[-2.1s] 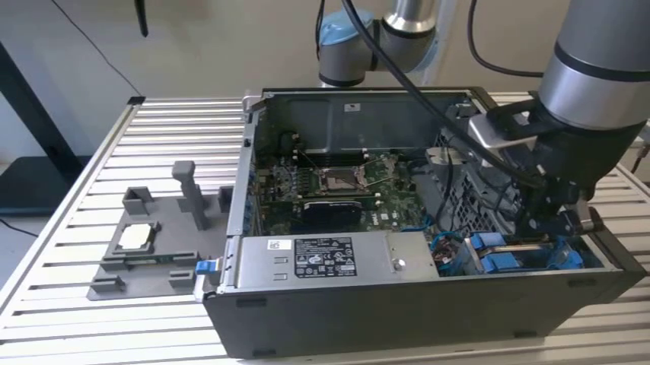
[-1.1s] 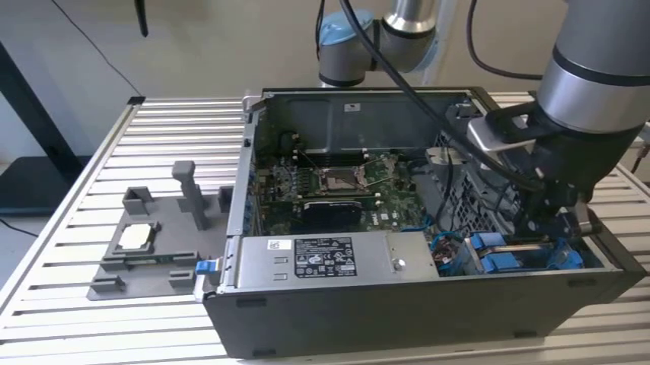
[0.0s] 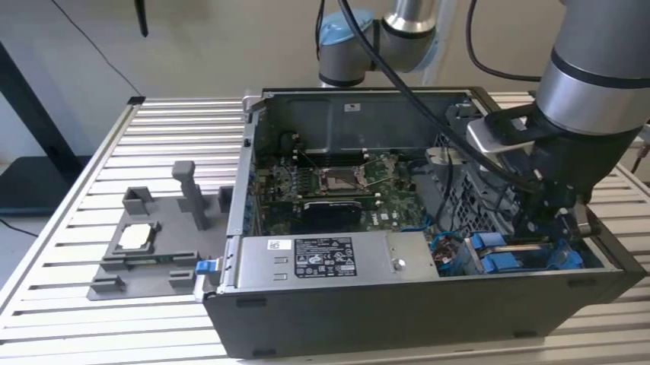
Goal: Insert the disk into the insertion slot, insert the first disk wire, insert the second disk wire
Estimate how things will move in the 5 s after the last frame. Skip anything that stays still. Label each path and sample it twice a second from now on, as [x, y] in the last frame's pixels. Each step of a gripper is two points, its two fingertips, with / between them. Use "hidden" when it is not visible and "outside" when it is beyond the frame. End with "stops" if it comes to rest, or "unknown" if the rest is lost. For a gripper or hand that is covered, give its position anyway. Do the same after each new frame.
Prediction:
gripper: [521, 225]/[524, 229] [521, 225]/[524, 230] [521, 225]/[524, 230] [520, 223]/[525, 232] [520, 223]/[526, 233] [520, 223]/[525, 233] [520, 222]/[525, 232] [520, 221]/[526, 231] [520, 220]/[526, 230] [521, 217]/[527, 227] [524, 212]/[530, 222]

